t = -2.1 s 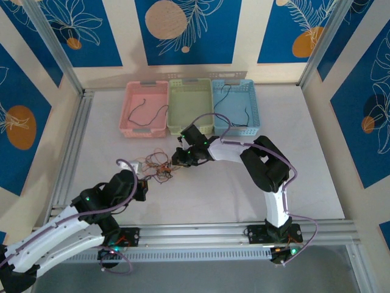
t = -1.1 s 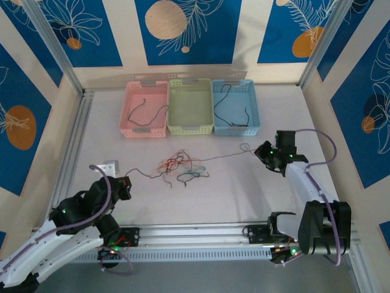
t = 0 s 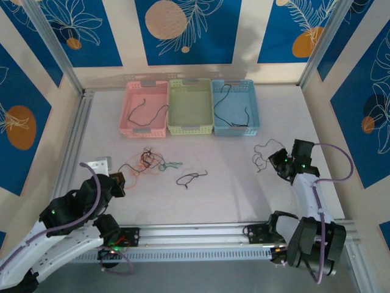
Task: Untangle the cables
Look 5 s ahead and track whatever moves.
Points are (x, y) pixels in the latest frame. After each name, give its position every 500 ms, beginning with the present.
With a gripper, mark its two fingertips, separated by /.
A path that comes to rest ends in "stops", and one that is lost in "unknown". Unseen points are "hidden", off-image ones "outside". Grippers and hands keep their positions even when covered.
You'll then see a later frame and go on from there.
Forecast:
long black cable: (265, 154) (256, 150) (246, 141) (246, 109) (246, 70) (243, 87) (240, 104) (238, 117) stops
long black cable: (147, 157) (155, 158) (158, 159) (158, 159) (158, 159) (158, 160) (159, 161) (160, 161) (167, 162) (171, 163) (171, 163)
dark green cable: (136, 165) (144, 167) (147, 168) (147, 168) (147, 168) (148, 169) (149, 169) (151, 170) (157, 173) (161, 175) (161, 175)
long orange cable: (151, 164) (155, 164) (158, 165) (158, 165) (158, 165) (159, 166) (159, 166) (160, 167) (165, 167) (168, 167) (168, 167)
short orange cable: (137, 169) (143, 170) (146, 170) (146, 170) (146, 170) (147, 170) (147, 170) (148, 170) (155, 170) (160, 170) (160, 170)
robot's left gripper: (121, 173)/(121, 173) (131, 173)/(131, 173) (131, 174)/(132, 174) (131, 174)/(131, 174) (131, 174)/(131, 174) (131, 174)/(131, 174) (131, 175)/(132, 175) (134, 176)/(135, 176) (141, 179)/(141, 179) stops
robot's right gripper: (272, 159)/(272, 159) (257, 143)/(258, 143) (255, 123)/(255, 123) (265, 69)/(265, 69) (262, 27)/(262, 27) (249, 24)/(249, 24) (240, 88)/(240, 88) (235, 108)/(242, 114) (205, 154)/(212, 156) (200, 167)/(208, 168) (202, 170)/(208, 171)

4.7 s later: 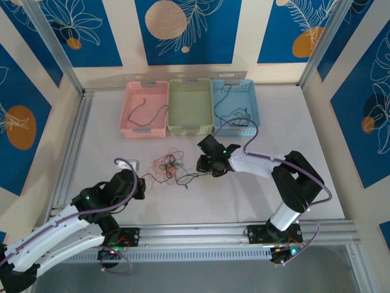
short black cable: (191, 178) (190, 178) (191, 169) (214, 163) (221, 159) (229, 160) (241, 161) (229, 157) (228, 147) (233, 110) (230, 108)
long black cable: (171, 163) (171, 163) (175, 162) (189, 164) (194, 163) (188, 160) (186, 160) (156, 148) (157, 152) (160, 156) (162, 158)
dark green cable: (161, 175) (161, 175) (161, 175) (166, 177) (163, 174) (137, 163) (120, 161) (133, 168) (156, 173) (160, 175) (160, 177)
long orange cable: (168, 167) (168, 167) (171, 167) (179, 171) (178, 170) (157, 161) (144, 161) (141, 166) (160, 173) (165, 176) (165, 179)
short orange cable: (160, 170) (161, 170) (165, 171) (171, 174) (170, 174) (146, 166) (133, 168) (137, 173) (154, 182) (157, 186) (156, 188)
teal cable: (174, 165) (174, 165) (175, 164) (184, 169) (185, 168) (168, 161) (158, 165) (144, 171) (149, 167) stops
robot's left gripper: (143, 181)/(143, 181) (142, 181)/(143, 181) (143, 182)/(144, 182) (143, 181)/(144, 181) (142, 180)/(142, 180) (111, 165)/(111, 165) (78, 166)/(78, 166) (102, 165)/(103, 165) (144, 169)/(145, 169) (146, 173)/(147, 173) (145, 175)/(145, 175)
robot's right gripper: (201, 168)/(209, 169) (204, 170)/(207, 171) (210, 170)/(210, 170) (232, 169)/(232, 169) (239, 166)/(239, 166) (251, 164)/(251, 164) (261, 165)/(261, 165) (248, 160)/(248, 160) (244, 158)/(244, 158) (251, 114)/(251, 114) (247, 104)/(253, 108)

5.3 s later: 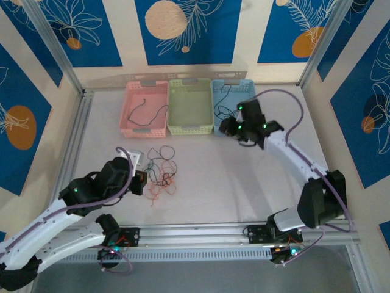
long black cable: (163, 159) (171, 166) (179, 172) (184, 177) (190, 178) (209, 173) (229, 168) (255, 174) (244, 142) (242, 106) (240, 109)
dark green cable: (160, 178) (166, 185) (172, 191) (175, 195) (173, 192) (153, 178) (133, 165) (132, 164) (136, 166) stops
long orange cable: (165, 181) (172, 188) (179, 196) (183, 200) (182, 196) (170, 178) (158, 160) (147, 168) (152, 167) stops
short orange cable: (155, 189) (163, 197) (170, 205) (175, 209) (173, 205) (157, 186) (141, 167) (136, 167) (140, 169) stops
teal cable: (152, 168) (161, 174) (170, 180) (176, 184) (177, 183) (172, 175) (166, 167) (163, 164) stops
robot's left gripper: (145, 174)/(146, 174) (143, 172)/(144, 172) (151, 180)/(151, 180) (158, 186)/(159, 186) (159, 186)/(159, 186) (153, 181)/(154, 182) (115, 168)/(116, 168) (114, 168)/(115, 168) (119, 169)/(119, 169) stops
robot's right gripper: (223, 127)/(229, 130) (184, 168)/(190, 168) (179, 159)/(185, 159) (178, 161)/(185, 161) (178, 170)/(185, 170) (195, 159)/(195, 159) (274, 155)/(274, 156) (270, 157)/(270, 157) (258, 112)/(259, 112) (255, 60)/(255, 60) (239, 85)/(245, 88)

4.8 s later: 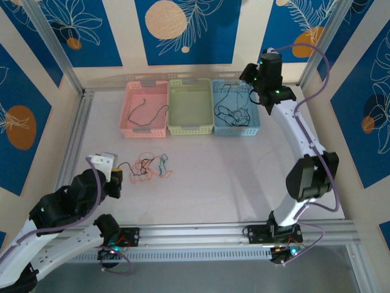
long black cable: (240, 105) (240, 117) stops
dark green cable: (138, 167) (141, 169) (148, 171) (152, 171) (147, 168) (136, 163) (125, 159) (121, 157) (120, 157) (119, 157) (116, 157)
long orange cable: (154, 168) (155, 169) (163, 173) (164, 174) (171, 173) (185, 170) (199, 167) (208, 166) (214, 166) (234, 164) (254, 167)
short orange cable: (141, 170) (143, 171) (148, 174) (149, 174) (146, 171) (141, 165) (135, 159) (133, 158) (133, 159) (132, 159) (128, 157)
robot's left gripper: (120, 169)/(120, 169) (123, 169)/(123, 169) (132, 170)/(133, 170) (138, 169)/(138, 169) (138, 169)/(138, 169) (135, 168)/(135, 168) (106, 166)/(107, 166) (95, 167)/(95, 167) stops
robot's right gripper: (249, 68)/(249, 68) (235, 113)/(242, 116) (195, 158)/(203, 157) (170, 181)/(177, 176) (165, 184)/(171, 179) (175, 180)/(175, 179) (244, 156)/(244, 156) (271, 163)/(271, 163) (277, 170)/(277, 171) (296, 170)/(296, 170) (290, 159)/(290, 160)

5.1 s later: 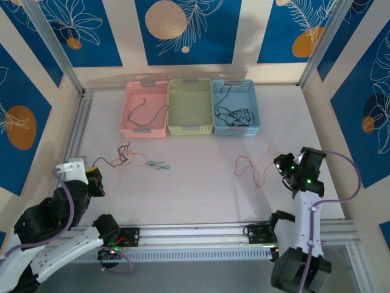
long orange cable: (258, 168) (246, 168) (238, 162) (224, 155) (208, 158) (201, 159) (203, 160) (199, 143) (192, 114) (191, 126) (191, 126)
robot's right gripper: (277, 159)/(278, 159) (254, 166)/(257, 168) (235, 157)/(245, 160) (217, 153)/(228, 153) (200, 157)/(211, 153) (191, 154)/(200, 149) (192, 151)/(193, 150) (192, 144)/(193, 144) (189, 47)/(190, 47) (189, 83)/(191, 83) (193, 99)/(201, 99)

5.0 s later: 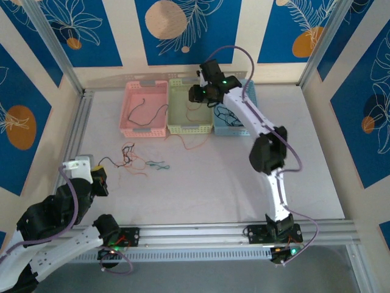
long orange cable: (191, 126) (191, 125) (190, 125) (190, 125) (195, 118) (194, 104) (191, 108) stops
robot's right gripper: (191, 97)/(200, 97) (203, 141)/(210, 142) (205, 133)/(210, 134) (205, 133)/(205, 133) (204, 97)/(204, 97) (201, 76)/(201, 76) (197, 110)/(203, 112) (172, 148)/(179, 146) (154, 163)/(160, 160) (155, 168)/(161, 165) (163, 167)/(163, 167)

